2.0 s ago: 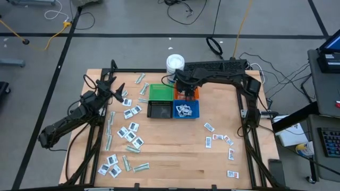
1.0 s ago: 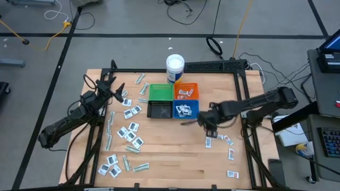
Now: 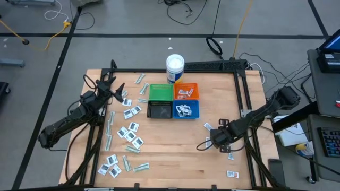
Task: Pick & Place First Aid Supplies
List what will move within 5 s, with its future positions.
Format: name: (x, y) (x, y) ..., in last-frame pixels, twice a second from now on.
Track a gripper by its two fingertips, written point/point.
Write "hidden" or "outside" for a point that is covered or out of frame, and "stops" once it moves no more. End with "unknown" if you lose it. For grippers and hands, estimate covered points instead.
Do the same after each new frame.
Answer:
robot's right gripper: (219, 140)/(219, 134) (217, 140)/(217, 136) (217, 137)/(217, 137) (218, 137)/(218, 137) (211, 128)/(211, 128) (206, 108)/(206, 108) (198, 97)/(198, 97) (189, 91)/(189, 91) (187, 93)/(187, 93) (188, 93)/(190, 89) (193, 102)/(196, 97)

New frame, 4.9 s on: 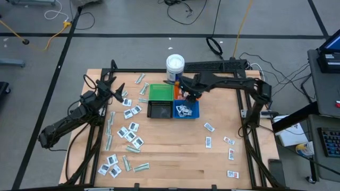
robot's right gripper: (191, 98)/(194, 94) (207, 120)/(209, 115) (223, 135)/(225, 130) (226, 138)/(228, 133) (226, 142)/(227, 136) (225, 139)/(226, 138) (230, 134)/(230, 134) (225, 126)/(225, 126) (209, 109)/(209, 109) (192, 94)/(192, 94) (186, 91)/(186, 91)

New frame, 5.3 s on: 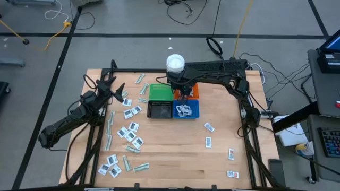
robot's right gripper: (186, 91)/(186, 91) (184, 92)/(186, 88) (189, 94)/(195, 92) (200, 115)/(208, 114) (217, 136)/(225, 135) (225, 150)/(232, 149) (226, 153)/(233, 153) (227, 156)/(230, 155) (226, 151)/(226, 151) (220, 141)/(220, 141) (209, 130)/(209, 130)

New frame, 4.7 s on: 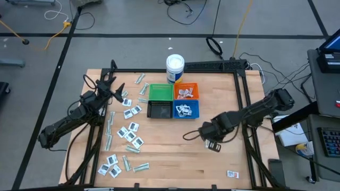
robot's right gripper: (216, 137)/(216, 137) (202, 122)/(202, 122) (189, 101)/(189, 101) (184, 93)/(184, 93) (183, 91)/(183, 90) (186, 94)/(188, 89) (199, 106)/(201, 100) (201, 126)/(202, 120) (210, 148)/(210, 141) (229, 170)/(229, 163) (231, 181)/(232, 172)

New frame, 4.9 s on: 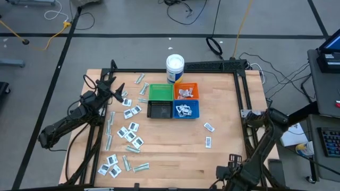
robot's right gripper: (231, 180)/(232, 171) (229, 178)/(230, 170) (228, 174)/(228, 171) (225, 166)/(225, 166) (228, 153)/(228, 153) (222, 136)/(222, 136) (216, 109)/(216, 109) (206, 97)/(206, 97) (188, 87)/(188, 87) (185, 89)/(185, 89) (186, 91)/(188, 87)

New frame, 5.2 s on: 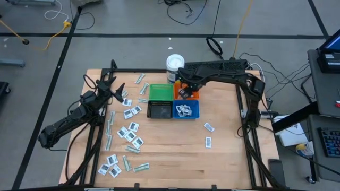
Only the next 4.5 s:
robot's right gripper: (189, 91)/(193, 88) (198, 98)/(203, 96) (204, 116)/(209, 114) (206, 127)/(209, 124) (206, 130)/(209, 127) (208, 127)/(209, 127) (217, 123)/(217, 123) (212, 109)/(212, 109) (198, 94)/(198, 94) (187, 89)/(187, 89)

